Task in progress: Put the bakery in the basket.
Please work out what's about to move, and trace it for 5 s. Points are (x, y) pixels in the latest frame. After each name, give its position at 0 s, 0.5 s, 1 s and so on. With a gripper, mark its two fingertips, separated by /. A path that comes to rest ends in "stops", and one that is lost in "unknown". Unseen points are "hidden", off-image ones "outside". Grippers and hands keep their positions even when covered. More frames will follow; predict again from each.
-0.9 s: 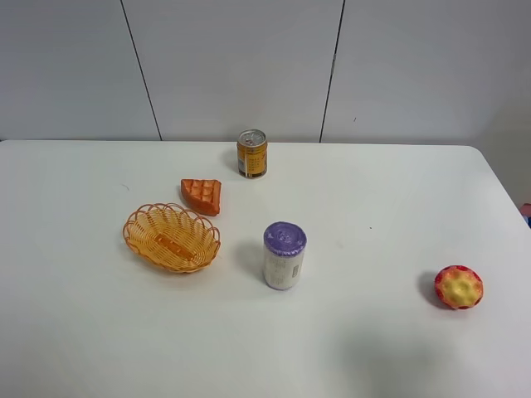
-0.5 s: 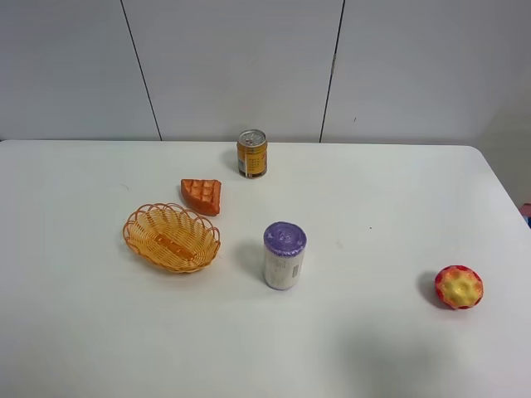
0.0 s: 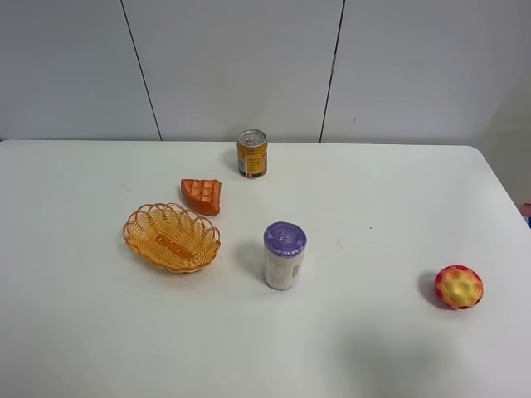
orange-brown waffle wedge: (202, 196) (202, 196) (202, 196) (202, 196) (202, 196) (202, 196) (203, 199) (187, 193) (158, 181) (143, 181) (153, 204)
black robot gripper: outside outside outside (180, 178)/(232, 185) (175, 184)/(227, 191) (175, 192)/(226, 199) (182, 199)/(225, 205) (167, 191)/(207, 200) (137, 176)/(180, 188) (121, 171)/(167, 185) (130, 185)/(178, 196)

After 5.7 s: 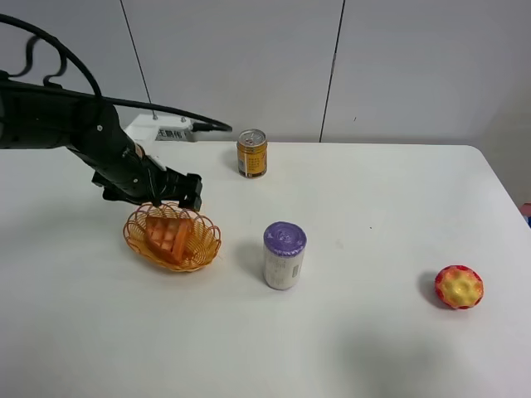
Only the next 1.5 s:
black robot gripper: (143, 205)/(195, 211) (93, 114)/(117, 110) outside outside

